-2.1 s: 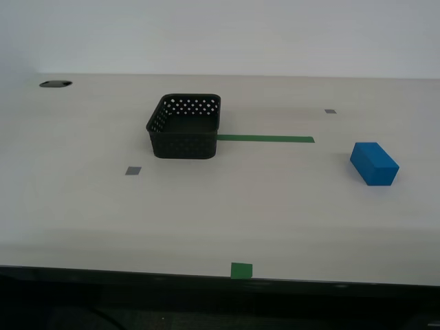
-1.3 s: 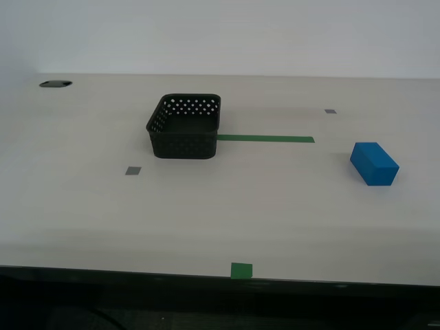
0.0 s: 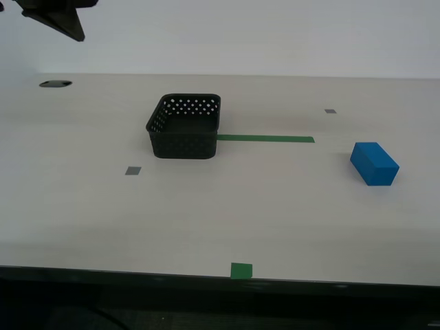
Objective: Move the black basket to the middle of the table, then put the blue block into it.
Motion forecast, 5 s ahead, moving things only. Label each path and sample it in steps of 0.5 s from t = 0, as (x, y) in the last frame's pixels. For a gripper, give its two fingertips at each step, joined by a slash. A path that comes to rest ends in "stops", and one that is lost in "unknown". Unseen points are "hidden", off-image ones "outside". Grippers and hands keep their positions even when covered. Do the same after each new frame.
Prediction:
black perforated basket: (184, 126) (184, 126) (184, 126) (184, 126) (184, 126) (184, 126) (184, 128) (221, 128) (252, 128) (256, 132) (256, 132)
robot's left gripper: (84, 41)/(84, 41) (106, 70)/(106, 70) (128, 78)/(131, 78) (156, 108)/(170, 110) (154, 114)/(166, 116) (158, 110)/(170, 113) (165, 125)/(167, 125) (203, 122)/(203, 122) (243, 112)/(243, 112) (230, 113)/(244, 116) (202, 8)/(212, 11)
robot's right gripper: outside (429, 25)/(438, 27) (422, 57)/(436, 61) (419, 78)/(434, 81) (418, 75)/(432, 79) (417, 75)/(432, 78) (417, 75)/(432, 79) (417, 75)/(431, 79) (420, 84)/(434, 88) (420, 84)/(434, 88) (410, 107)/(425, 110)

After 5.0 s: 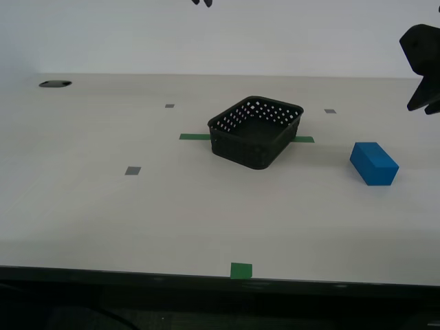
blue block: (374, 164) (374, 164) (375, 163) (376, 163) (335, 130) (269, 77) (266, 82) (256, 129) stops
robot's left gripper: outside/(209, 2) outside outside stops
robot's right gripper: (408, 108)/(425, 112) (373, 138)/(404, 144) (358, 160)/(388, 165) (365, 162)/(384, 165) (351, 128)/(369, 132) (258, 73)/(273, 78) (258, 81)/(273, 84) (252, 80)/(278, 86) (260, 81)/(270, 83) stops

